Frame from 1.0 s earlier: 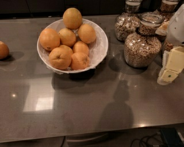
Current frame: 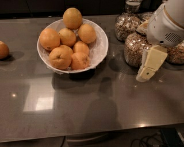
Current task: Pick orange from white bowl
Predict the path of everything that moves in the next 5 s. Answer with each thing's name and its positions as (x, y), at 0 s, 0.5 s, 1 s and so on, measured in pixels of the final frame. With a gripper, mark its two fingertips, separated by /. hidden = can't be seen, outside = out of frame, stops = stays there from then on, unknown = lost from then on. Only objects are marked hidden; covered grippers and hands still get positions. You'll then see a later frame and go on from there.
robot gripper: (140, 80)/(137, 30) (129, 79)/(128, 30) (118, 78)/(118, 29) (104, 77)/(103, 29) (89, 76)/(87, 29) (77, 75)/(75, 30) (73, 76)/(71, 31) (70, 75)/(68, 34) (67, 71)/(65, 39) (64, 66)/(63, 44) (62, 65)/(60, 41)

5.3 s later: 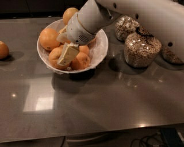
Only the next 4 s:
robot gripper: (60, 64)/(57, 39) (60, 66)/(57, 41) (61, 68)/(57, 44) (62, 69)/(57, 44) (62, 69)/(57, 45) (62, 69)/(57, 47) stops

